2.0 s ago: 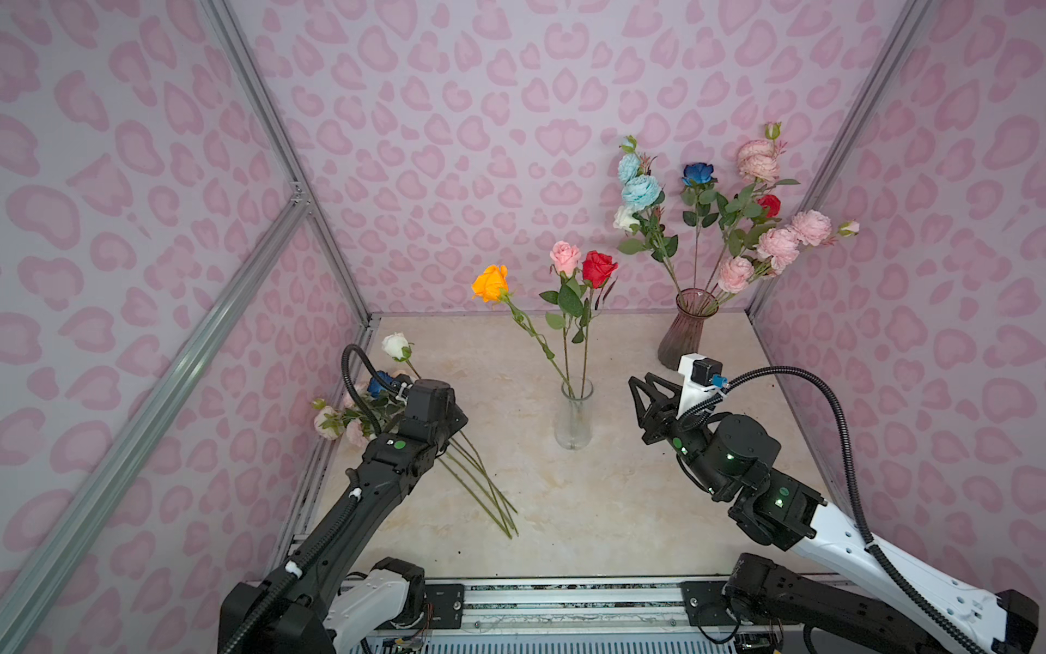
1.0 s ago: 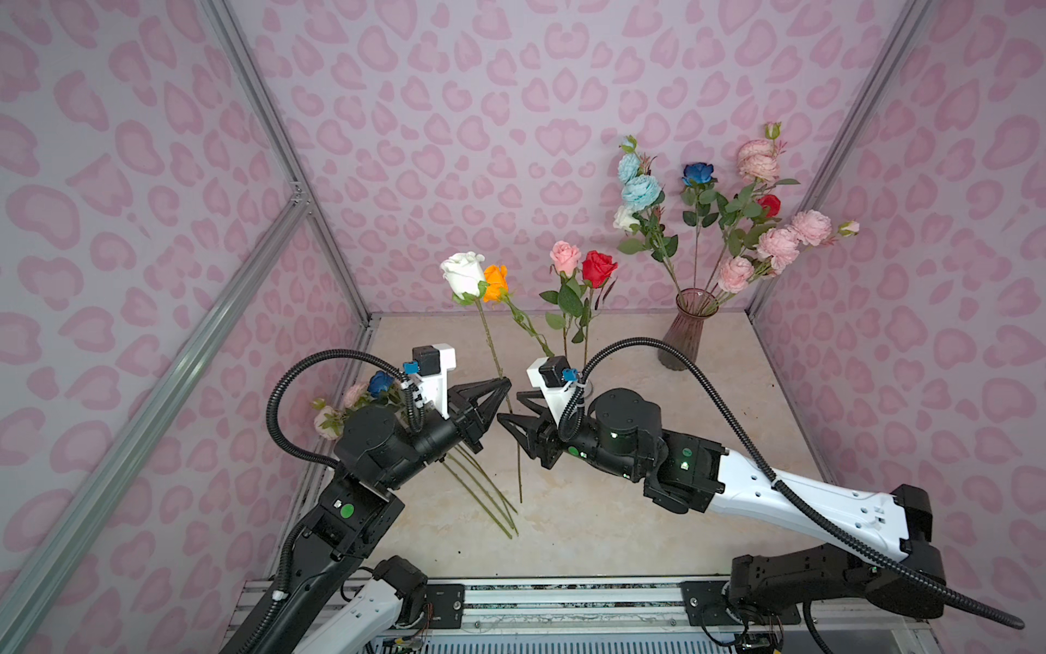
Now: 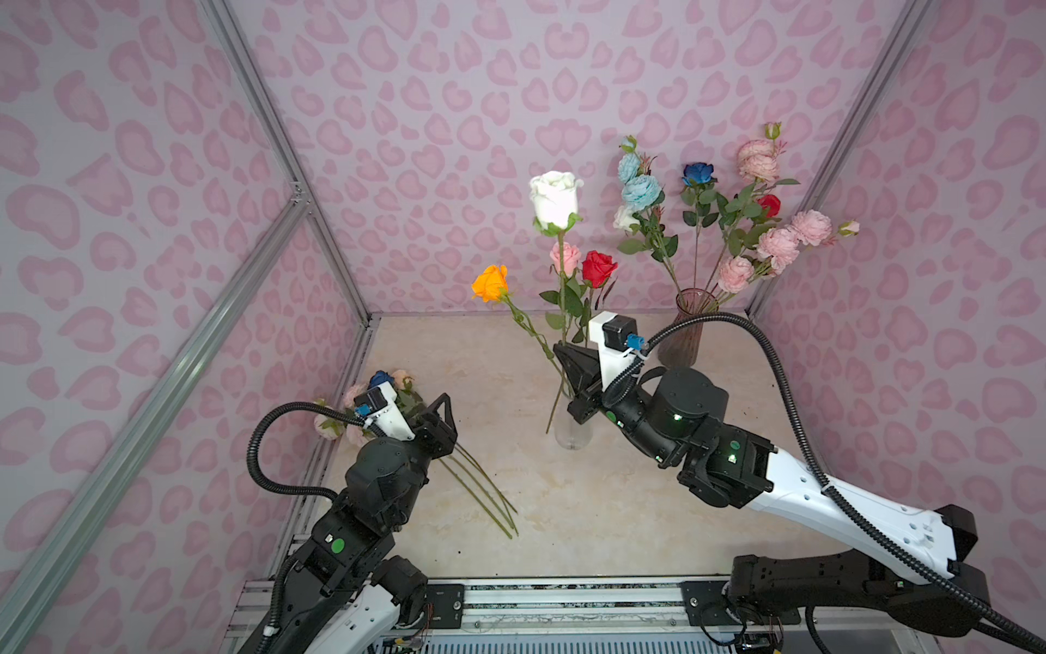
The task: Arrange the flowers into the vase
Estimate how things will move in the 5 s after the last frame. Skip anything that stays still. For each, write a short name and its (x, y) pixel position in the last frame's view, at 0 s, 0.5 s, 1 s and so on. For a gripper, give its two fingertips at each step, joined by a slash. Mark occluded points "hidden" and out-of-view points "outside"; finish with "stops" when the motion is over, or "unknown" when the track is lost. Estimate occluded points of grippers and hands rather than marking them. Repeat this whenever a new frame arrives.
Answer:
white rose: (559, 281) (588, 253) (582, 291) (553, 331) (545, 340) stops
peach-pink peony spray: (395, 440) (395, 440) (395, 440) (395, 440) (395, 440) (395, 440) (395, 440) (395, 440) (395, 440) (408, 423) (388, 375)
robot's left gripper: (426, 404)/(448, 396) (415, 432)/(435, 416) (416, 432)/(437, 416) (422, 432)/(443, 417) (423, 438)/(445, 423) (416, 460)/(425, 450) (425, 458)/(433, 448) (427, 455)/(433, 448) (426, 454)/(431, 448) (433, 437)/(435, 436) (423, 411)/(425, 409)
robot's right gripper: (555, 347)/(556, 346) (593, 296)/(594, 296) (583, 325)/(586, 324) (582, 347)/(590, 344) (588, 350)/(598, 347) (610, 374)/(621, 370) (614, 380)/(625, 377) (614, 380)/(625, 377) (617, 376)/(628, 373) (622, 375)/(634, 372) (619, 368)/(632, 365)

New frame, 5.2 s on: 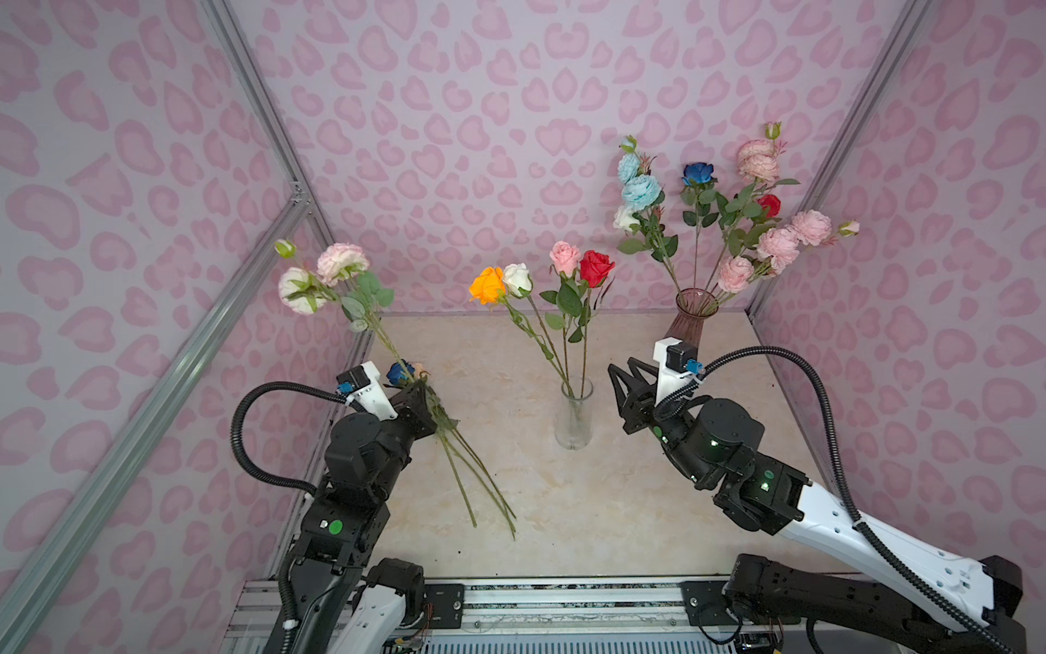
peach-pink peony spray: (378, 340) (441, 275) (490, 264) (515, 262) (539, 235) (628, 157) (602, 213) (588, 260) (580, 291) stops
robot's left gripper: (421, 384)/(423, 383) (487, 368)/(489, 369) (540, 366)/(541, 367) (540, 365)/(542, 367) (461, 361)/(487, 374) (414, 408)/(441, 401) (415, 415)/(441, 405) (422, 418)/(448, 408) (427, 420)/(452, 410) (436, 423)/(461, 411) (435, 421)/(458, 410)
robot's right gripper: (610, 367)/(627, 361) (561, 386)/(579, 371) (529, 403)/(543, 386) (522, 391)/(524, 389) (540, 376)/(541, 375) (602, 302)/(604, 301) (589, 318)/(591, 317) (585, 347)/(590, 345) (581, 353)/(589, 351) (596, 357)/(609, 352) (619, 368)/(634, 363)

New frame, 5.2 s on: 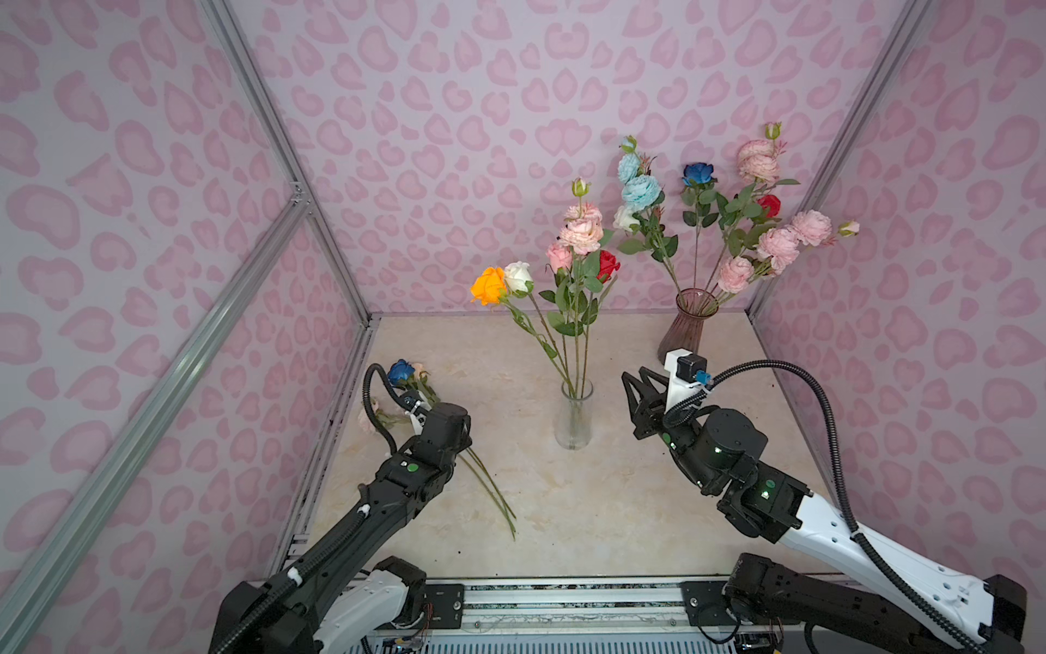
light pink peony spray: (428, 443) (428, 443) (428, 442) (422, 431) (412, 410) (406, 362) (438, 314) (492, 289) (523, 284) (542, 274) (591, 233)
blue rose: (443, 423) (443, 423) (444, 423) (448, 421) (456, 420) (464, 417) stops
robot's left gripper: (434, 431)/(454, 420) (441, 454)/(454, 444) (447, 449)/(455, 442) (447, 441)/(449, 439) (431, 422)/(433, 420) (425, 384)/(428, 383) (452, 359)/(455, 360) (518, 355)/(521, 357) (532, 358)/(535, 360) (482, 358)/(506, 370) (410, 437)/(433, 423)
robot's right gripper: (624, 374)/(639, 370) (630, 385)/(645, 381) (633, 385)/(648, 382) (633, 385)/(649, 381) (630, 381)/(646, 377) (628, 377)/(643, 373) (610, 377)/(627, 370) (537, 399)/(553, 380) (518, 397)/(521, 392) (531, 385)/(532, 384) (578, 340)/(579, 339)

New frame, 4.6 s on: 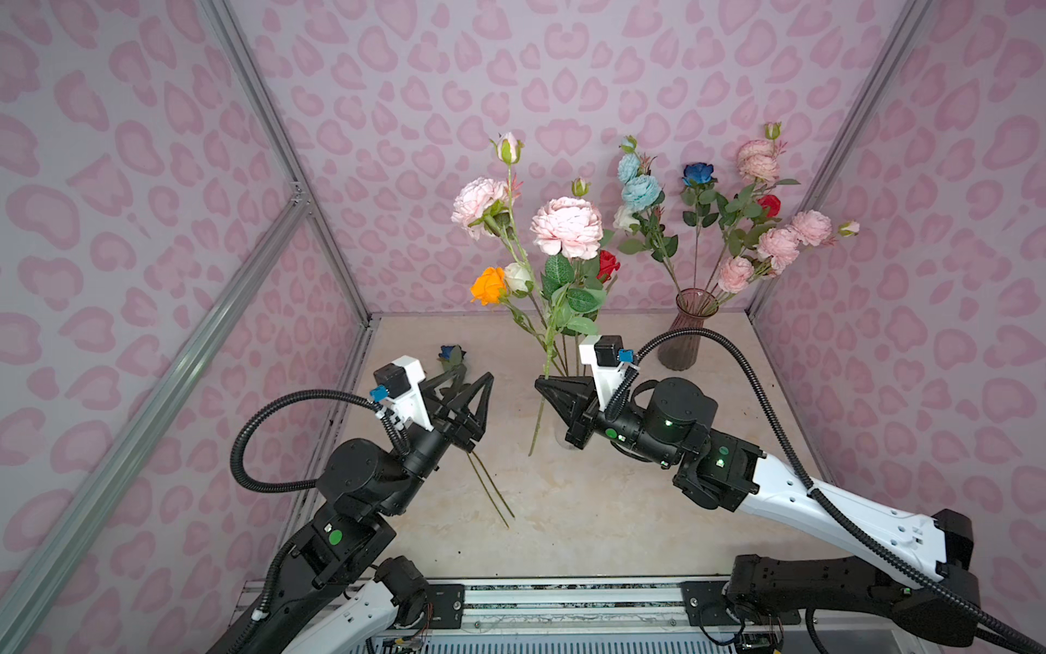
light pink peony spray: (544, 273) (596, 229) (615, 222) (605, 246) (600, 273) (601, 287) (606, 286) (608, 284) (608, 284) (603, 283) (591, 278)
robot's left gripper: (467, 365)/(492, 374) (410, 443)/(432, 428) stops
robot's right gripper: (536, 382)/(537, 381) (584, 334)/(585, 333) (599, 313)/(601, 312) (594, 329)/(595, 328) (590, 346)/(592, 346) (582, 352)/(595, 350) (582, 342)/(599, 338) (575, 340)/(590, 336) (609, 332)/(627, 328) (596, 327)/(609, 324) (604, 321)/(605, 321)

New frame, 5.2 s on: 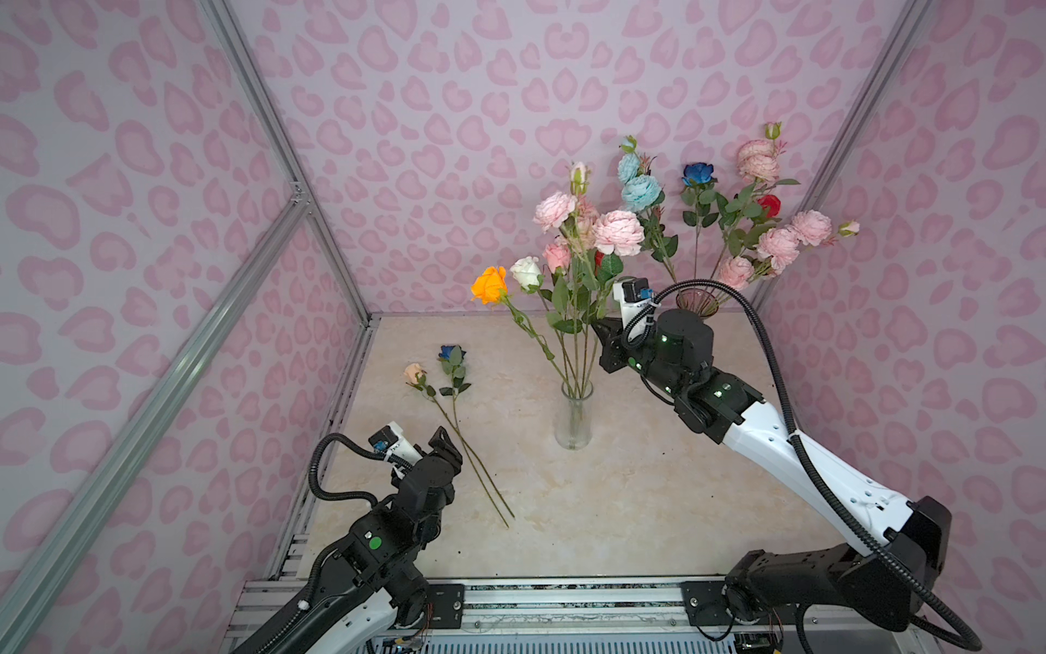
light pink peony spray: (585, 275) (570, 309) (568, 315) stops
robot's left gripper: (419, 445)/(443, 429) (420, 445)/(444, 429) (421, 445)/(445, 430) (424, 446)/(448, 431) (426, 445)/(450, 430) (425, 445)/(449, 430) (426, 442)/(451, 426) (432, 437)/(452, 424) (443, 407)/(456, 402) (453, 409)/(459, 407) (455, 388)/(456, 388)
robot's right gripper: (593, 321)/(594, 320) (580, 356)/(581, 356) (574, 365)/(580, 363) (580, 366)/(581, 366) (583, 361)/(584, 361) (579, 371)/(582, 370) (585, 367)/(600, 362) (628, 386)/(634, 385) (639, 401)/(644, 399) (645, 404)/(650, 403) (650, 401)/(655, 400)

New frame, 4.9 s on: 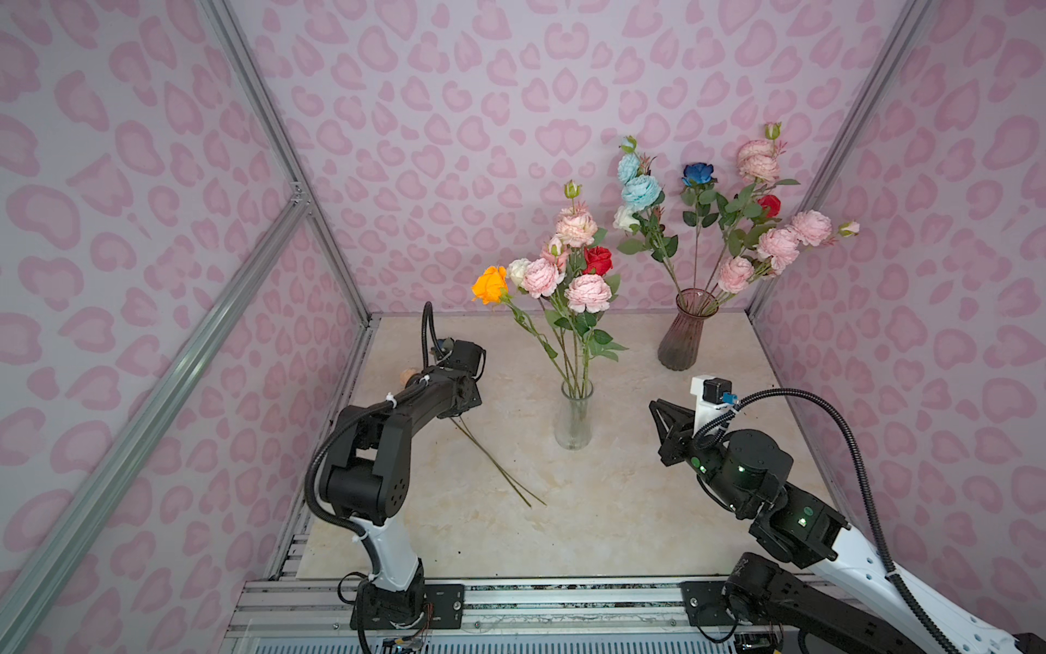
blue rose: (467, 410) (449, 378) (451, 373) (463, 376) (481, 374) (539, 312) (553, 282) (559, 274) (556, 301) (554, 325) (556, 329)
robot's left gripper: (455, 403)/(457, 402) (441, 374)/(442, 373) (456, 378)/(457, 379) (477, 391)/(479, 392) (451, 381)/(473, 395) (409, 395)/(435, 399) (415, 396)/(441, 399) (420, 397)/(447, 399) stops
robot's right gripper: (651, 403)/(656, 402) (614, 397)/(625, 391) (505, 430)/(521, 410) (469, 418)/(477, 409) (478, 408)/(478, 407) (558, 316)/(559, 316) (571, 276)/(572, 275) (570, 275)/(571, 275) (558, 307)/(559, 306) (552, 333)/(564, 329) (560, 334)/(576, 330)

